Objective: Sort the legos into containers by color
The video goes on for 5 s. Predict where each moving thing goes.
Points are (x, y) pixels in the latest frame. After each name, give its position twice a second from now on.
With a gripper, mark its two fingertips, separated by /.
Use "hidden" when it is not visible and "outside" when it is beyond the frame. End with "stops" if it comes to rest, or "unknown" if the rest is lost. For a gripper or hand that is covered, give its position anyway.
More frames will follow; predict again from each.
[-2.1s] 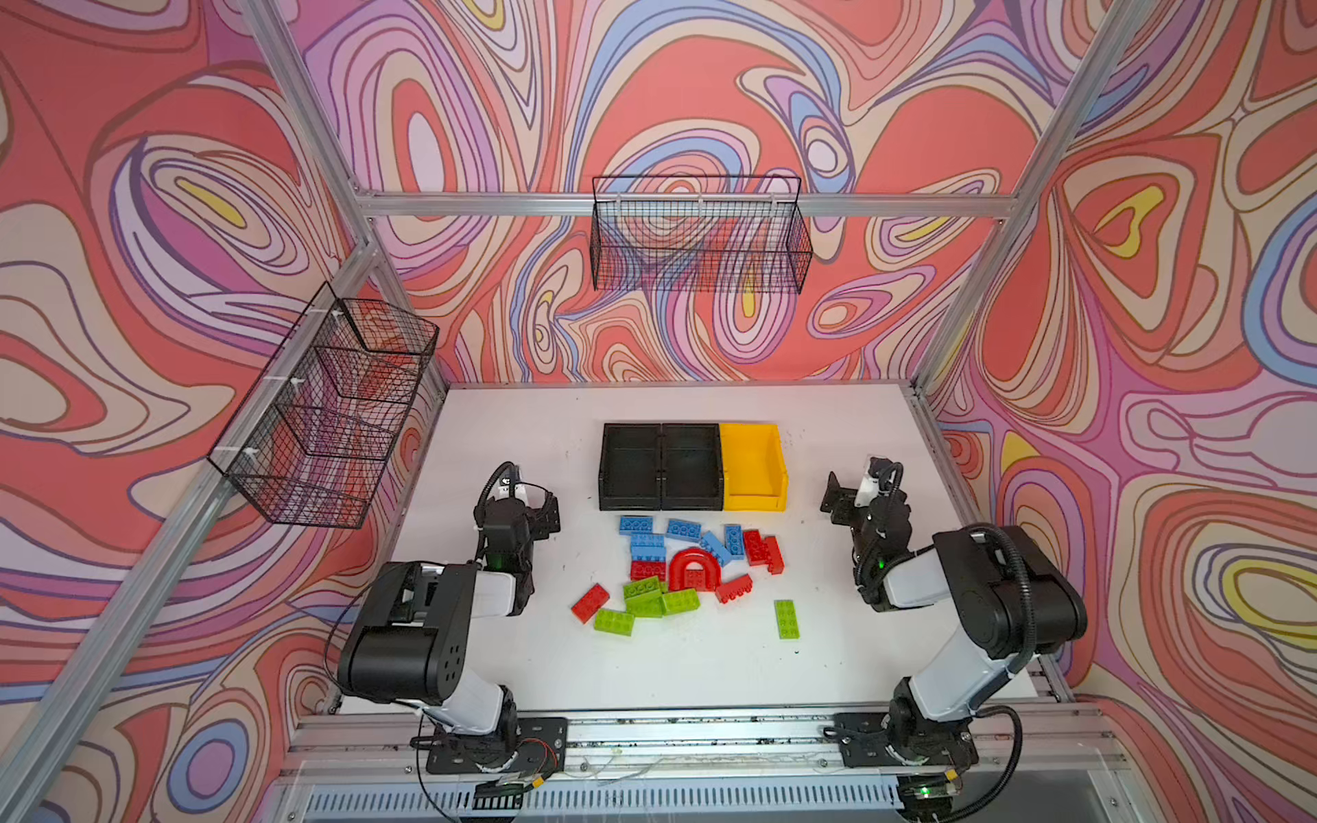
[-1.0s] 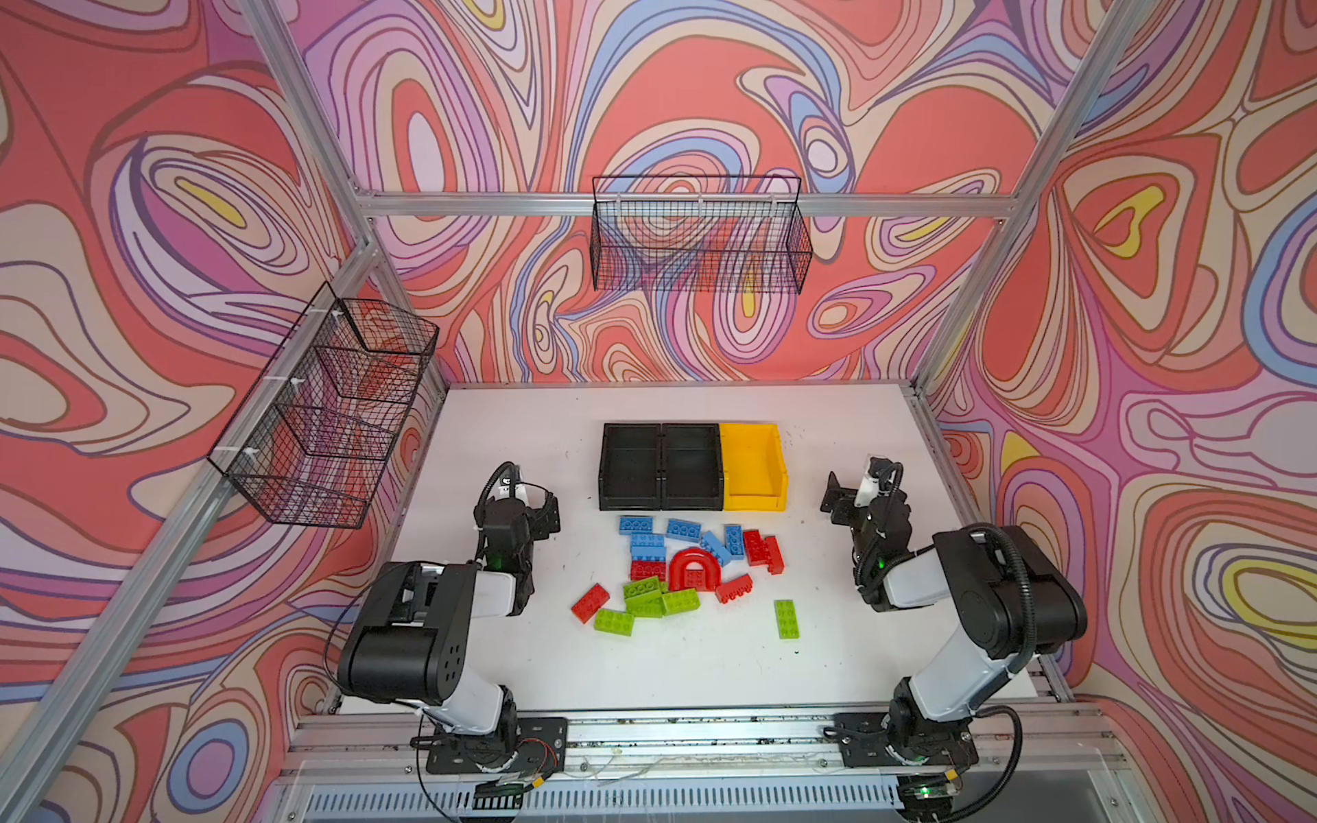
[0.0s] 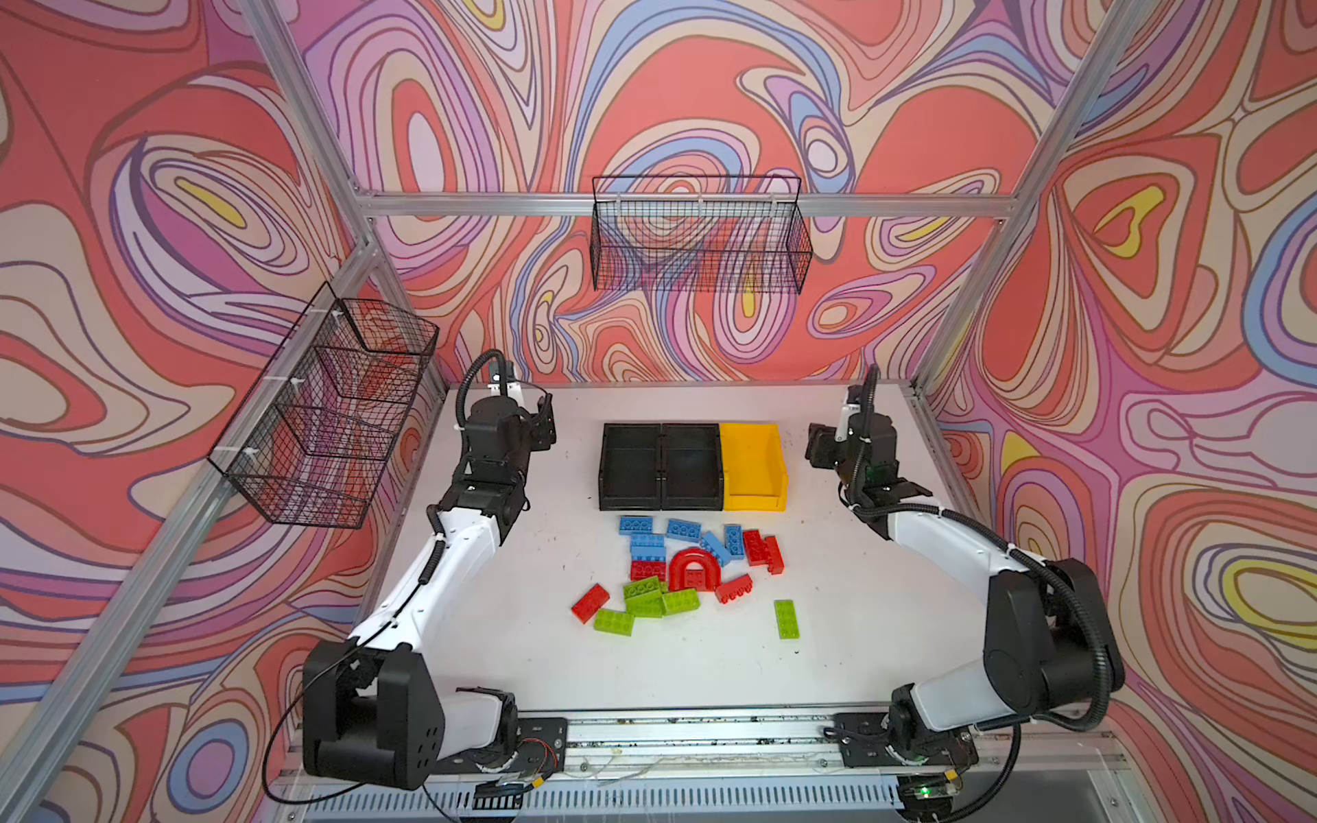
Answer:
red lego brick: (774, 553) (774, 553) (774, 553) (774, 553) (774, 553) (774, 553) hidden hidden hidden hidden (733, 455)
robot's left gripper: (500, 402)/(542, 400) (538, 447)/(577, 449) (552, 451)/(588, 453) stops
robot's right gripper: (811, 427)/(843, 431) (786, 511)/(817, 514) (771, 548)/(796, 549) (768, 544)/(787, 545) (766, 542)/(786, 543) (767, 545)/(784, 546) (770, 553)/(783, 554) (765, 511)/(774, 511) (731, 462)/(740, 462) (728, 451)/(741, 453) (739, 438)/(756, 440)

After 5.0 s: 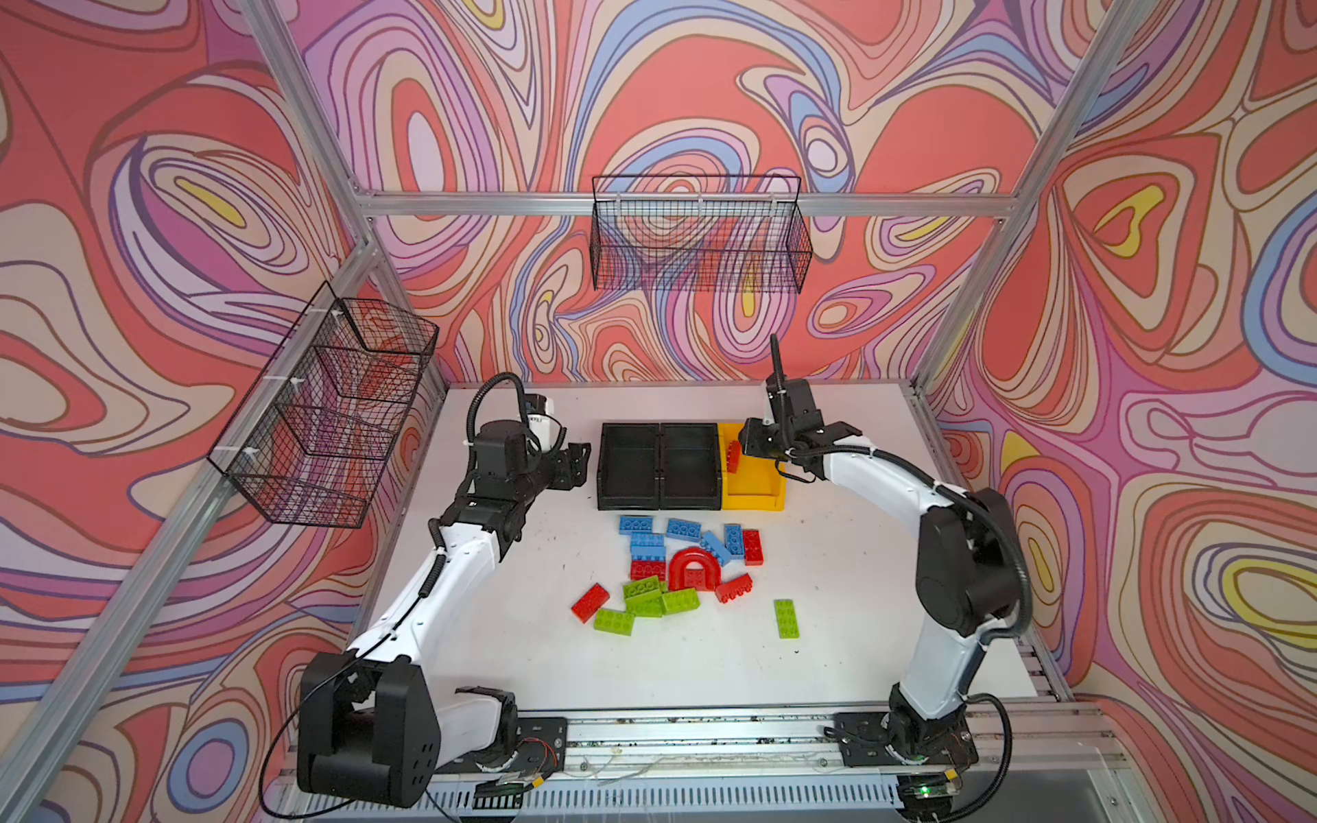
red lego brick: (753, 547) (753, 547) (753, 547) hidden hidden hidden hidden hidden (749, 461) stops
robot's right gripper: (739, 438)/(756, 440) (743, 521)/(767, 521) (739, 555)/(765, 552) (741, 563)/(763, 559) (746, 553)/(760, 551) (739, 489)/(753, 487) (748, 465)/(761, 465) (737, 457)/(757, 458) (742, 451)/(768, 451) (724, 571)/(759, 581) (714, 580)/(747, 594)

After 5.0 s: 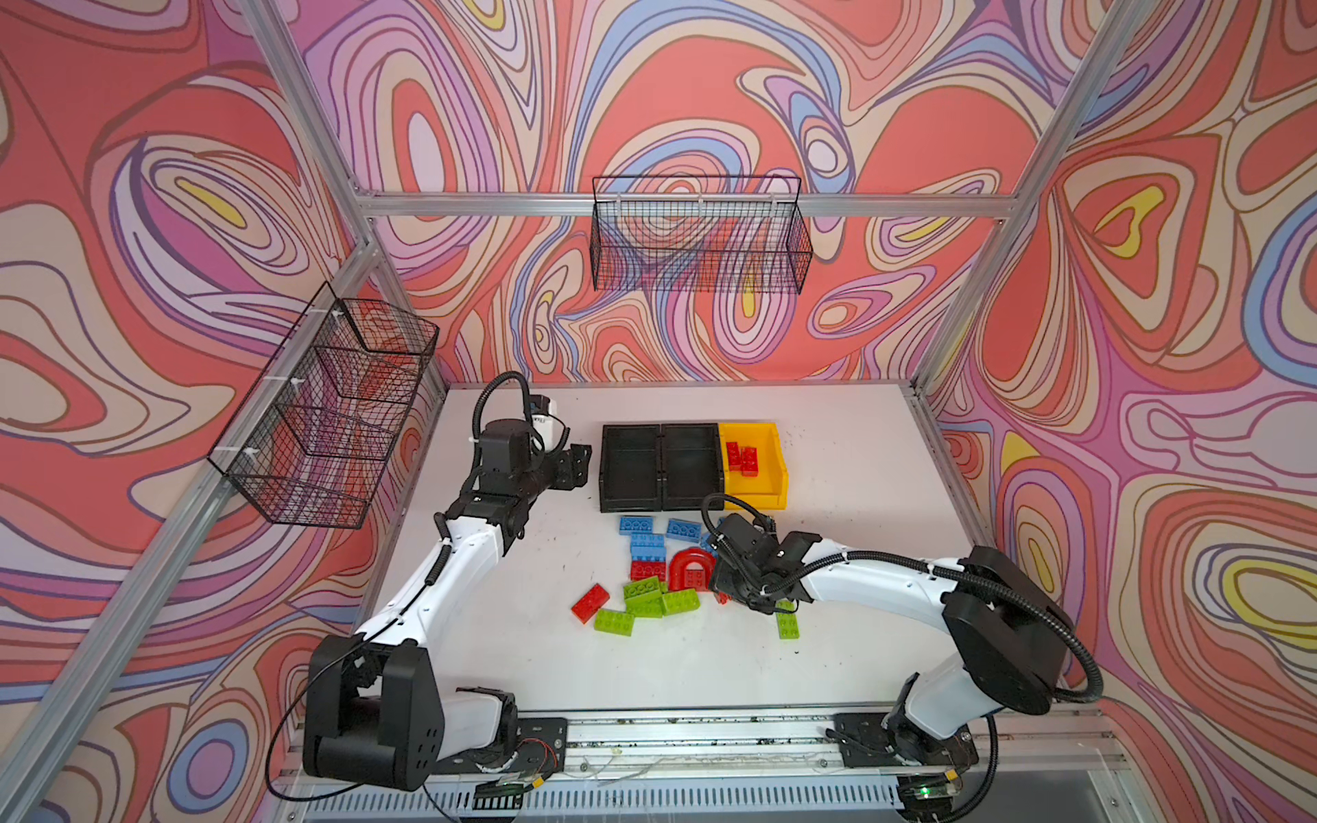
red lego brick: (735, 588) (746, 574) (757, 559) (759, 529) (754, 488) (752, 463) stops
robot's right gripper: (714, 580)/(747, 594) (726, 582)/(743, 591) (753, 566)/(763, 571) (762, 451)/(771, 454) (754, 452)/(763, 452) (751, 449)/(764, 448) (748, 450)/(771, 448) (716, 529)/(739, 525) (721, 558)/(734, 557) (717, 571)/(725, 570) (720, 575)/(725, 574)

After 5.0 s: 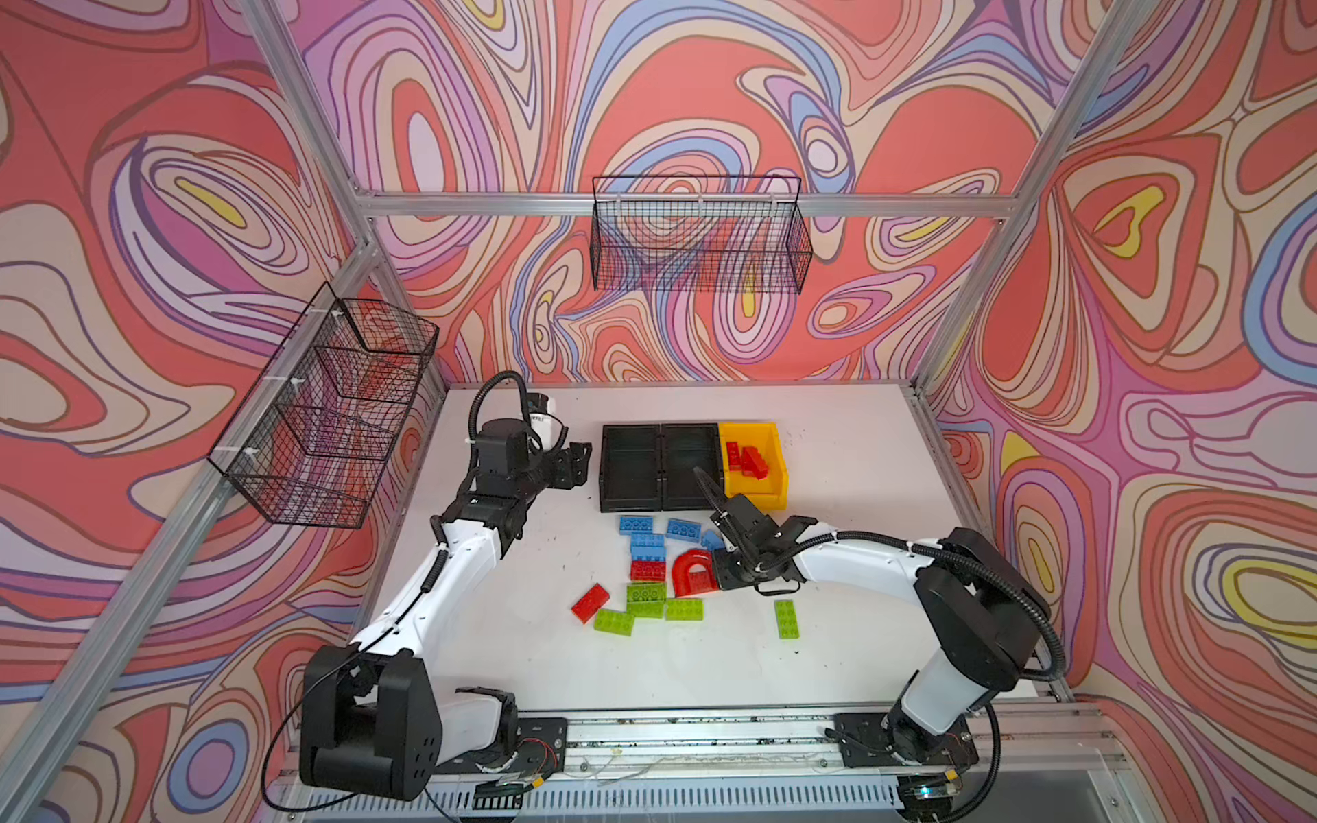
red lego arch: (698, 572) (700, 572) (700, 529) (747, 440) (749, 437) (752, 438) (754, 442) (746, 451) (746, 468) stops
robot's left gripper: (553, 444)/(590, 447) (553, 444)/(590, 447) (553, 444)/(590, 447) (547, 446)/(585, 446) (542, 530)/(580, 521) (535, 558)/(573, 543) (536, 559)/(573, 543) (537, 557)/(574, 541) (540, 563)/(576, 548) (548, 563)/(584, 549) (564, 587)/(604, 577)
robot's right gripper: (720, 575)/(725, 574) (725, 573)/(725, 573) (727, 531)/(727, 531) (772, 447)/(772, 447) (772, 433)/(772, 433) (774, 441)/(774, 441) (783, 436)/(783, 436) (770, 440)/(770, 440) (766, 448)/(771, 447) (761, 447)/(772, 446) (759, 438)/(777, 439)

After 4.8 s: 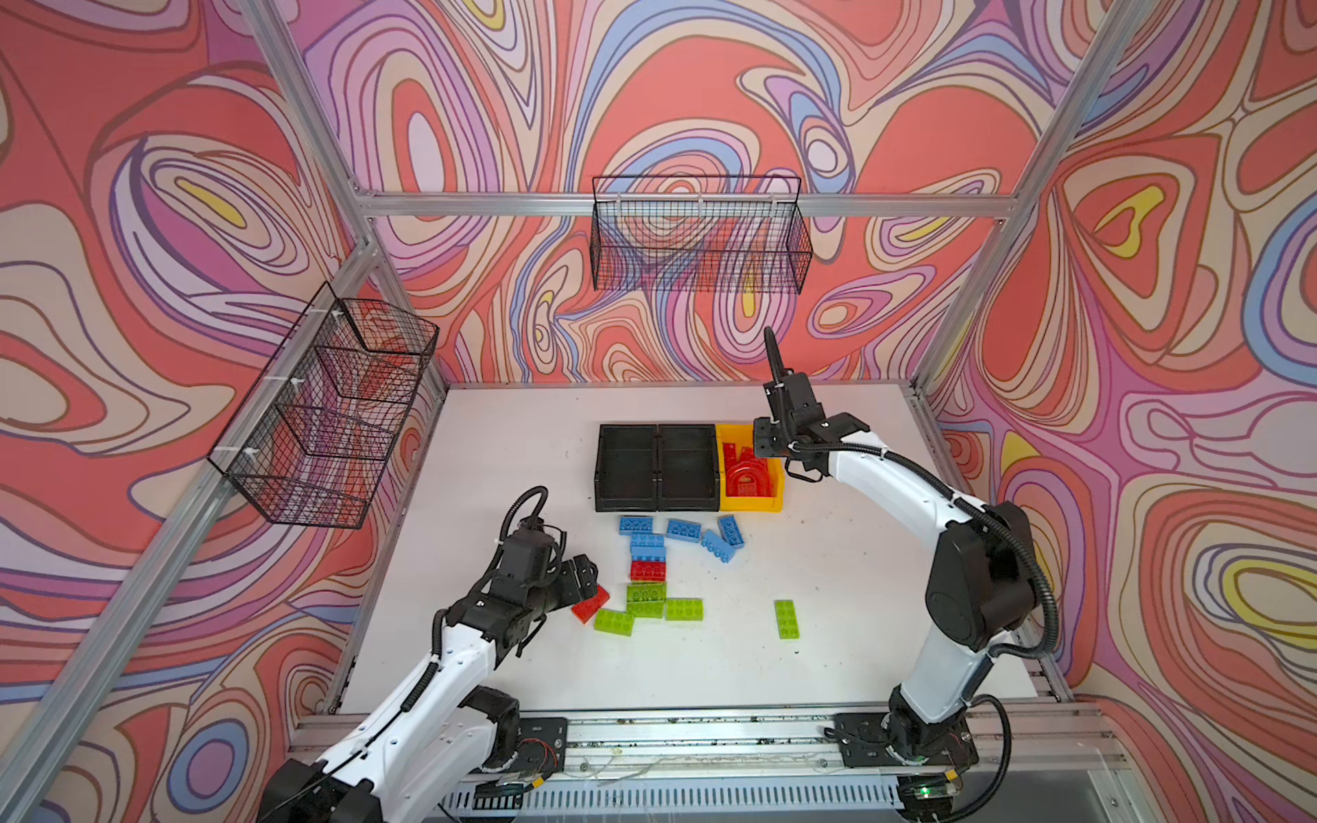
red lego brick: (591, 603) hidden hidden hidden hidden hidden hidden (743, 459) stops
robot's left gripper: (555, 583)/(595, 569) (568, 595)/(608, 587) (568, 607)/(607, 602) (577, 603)/(601, 600) (585, 572)/(602, 571) (632, 469)/(648, 470) (719, 428)/(734, 429) (742, 433)/(758, 434) (734, 433)/(762, 436) (652, 452)/(681, 467) (643, 541)/(662, 560)
robot's right gripper: (760, 435)/(778, 435) (765, 448)/(783, 449) (769, 449)/(787, 450) (773, 452)/(790, 453) (775, 461)/(792, 462) (779, 449)/(795, 452) (789, 445)/(804, 450) (799, 442)/(814, 447) (804, 444)/(820, 449) (793, 446)/(808, 450) (785, 453)/(800, 457)

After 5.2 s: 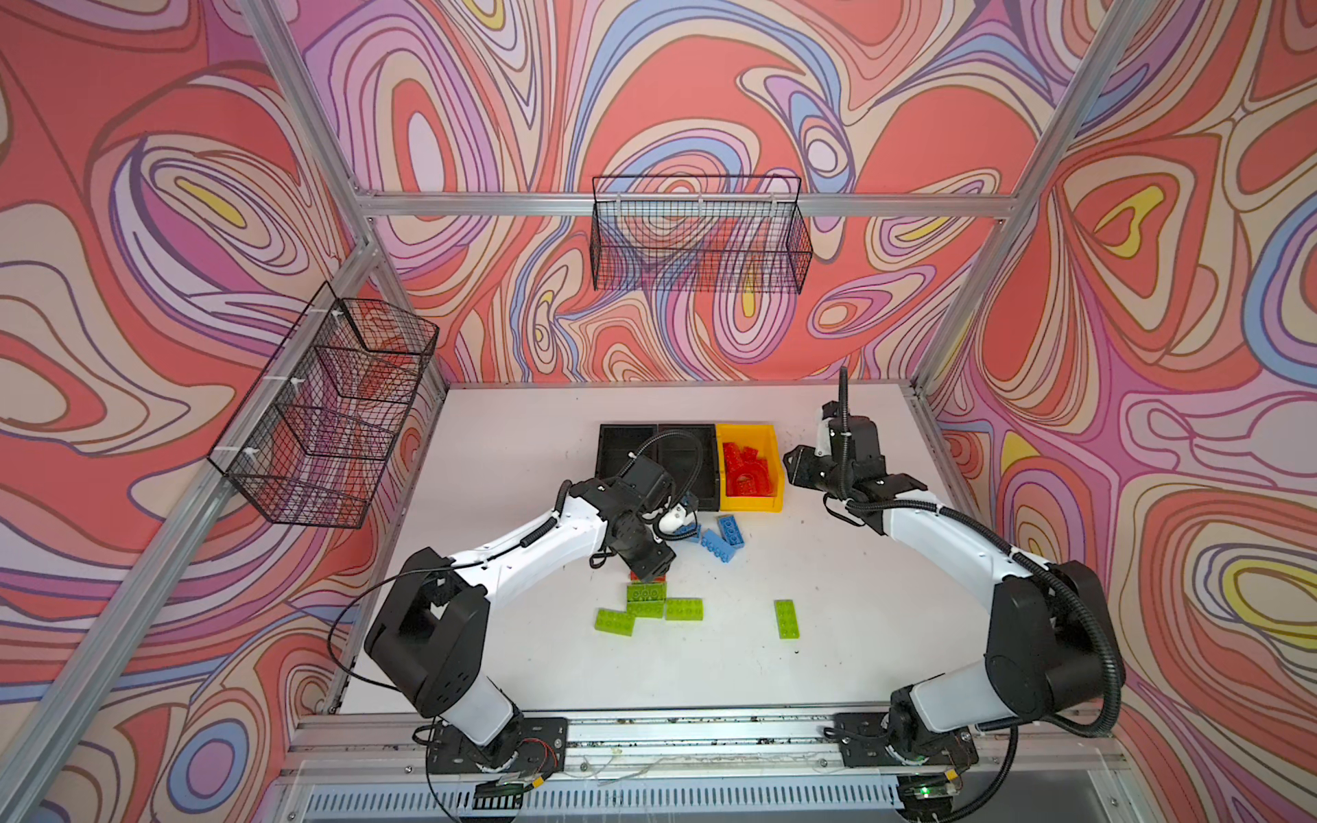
red lego brick: (648, 570) hidden (648, 570) (648, 570) (648, 570) hidden hidden hidden hidden (759, 442) (759, 442)
robot's left gripper: (649, 552)/(665, 571) (649, 567)/(663, 585) (649, 554)/(663, 573) (647, 559)/(661, 579) (647, 561)/(662, 582) (652, 558)/(661, 571) (705, 452)/(719, 463) (751, 438)/(767, 444) (755, 430)/(780, 438) (634, 393)/(668, 398) (577, 454)/(614, 457)
robot's right gripper: (785, 458)/(800, 461) (785, 459)/(800, 462) (786, 459)/(800, 463) (786, 459)/(800, 462) (786, 459)/(801, 462) (787, 461)/(801, 464) (789, 462)/(804, 465) (804, 445)/(819, 449) (812, 451)/(828, 455) (779, 532)/(802, 533) (762, 599)/(791, 599)

